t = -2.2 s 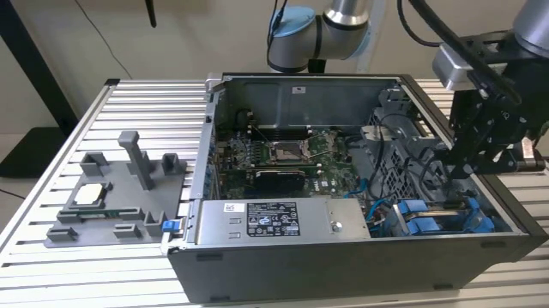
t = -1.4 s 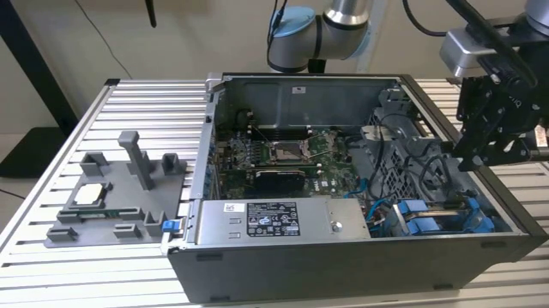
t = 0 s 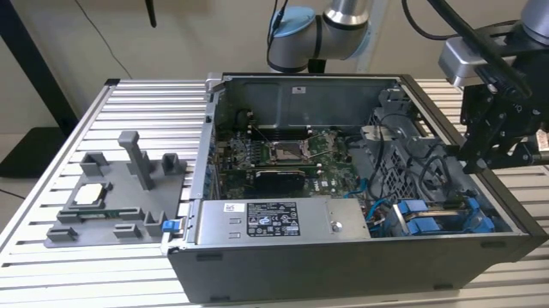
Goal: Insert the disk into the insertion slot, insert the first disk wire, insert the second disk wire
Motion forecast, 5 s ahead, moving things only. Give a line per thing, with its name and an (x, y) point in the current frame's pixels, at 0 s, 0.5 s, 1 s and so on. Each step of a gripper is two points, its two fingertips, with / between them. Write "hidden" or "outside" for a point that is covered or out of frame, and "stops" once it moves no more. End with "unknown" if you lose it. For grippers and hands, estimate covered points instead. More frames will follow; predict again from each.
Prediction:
black disk cable: (429, 153) (431, 155) (433, 158) (435, 162) stops
gripper: (457, 134)/(488, 186) (459, 135)/(492, 187) (461, 139)/(495, 191) (476, 171)/(476, 171) (476, 171)/(476, 171) (465, 139)/(493, 185) (464, 131)/(494, 184) (466, 133)/(496, 185) (468, 135)/(497, 187) (462, 136)/(489, 188) (461, 139)/(489, 191)

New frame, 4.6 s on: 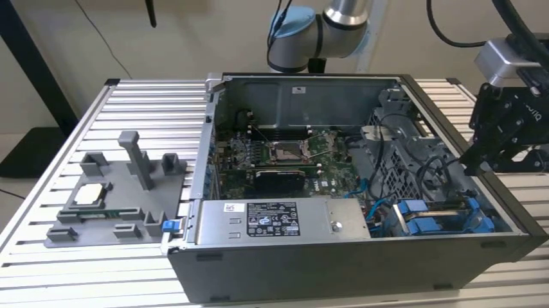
black disk cable: (434, 165) (433, 165) (433, 165) (433, 165) (430, 165) (425, 166) (422, 166) stops
gripper: (461, 137)/(489, 189) (467, 165)/(470, 171) (466, 169)/(466, 169) (466, 172)/(466, 172) (458, 175)/(458, 175) (442, 176)/(442, 176) (429, 177)/(429, 177) (432, 180)/(432, 180) (432, 182)/(432, 182) (435, 184)/(435, 184) (437, 187)/(437, 187)

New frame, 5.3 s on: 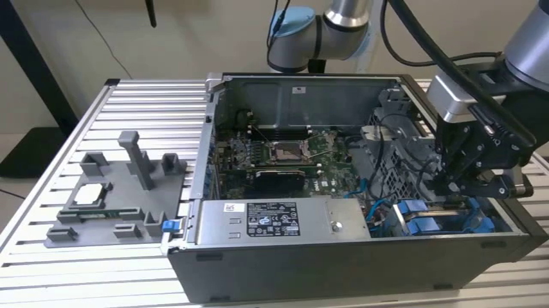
gripper: (440, 189)/(440, 189) (441, 191)/(441, 191) (438, 190)/(438, 190) (438, 191)/(438, 191) (438, 196)/(438, 196) (440, 198)/(440, 198) stops

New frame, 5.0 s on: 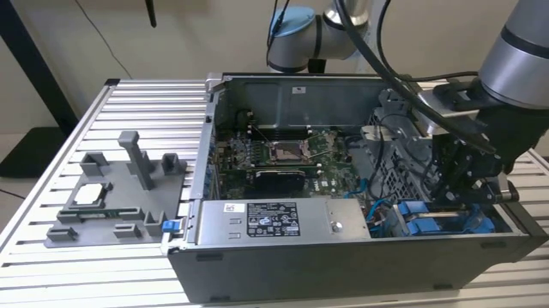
gripper: (438, 201)/(438, 201) (439, 199)/(439, 199) (440, 197)/(440, 197) (439, 198)/(439, 198) (438, 199)/(438, 199) (437, 201)/(437, 201) (432, 164)/(465, 215) (439, 153)/(475, 204) (444, 144)/(482, 196) stops

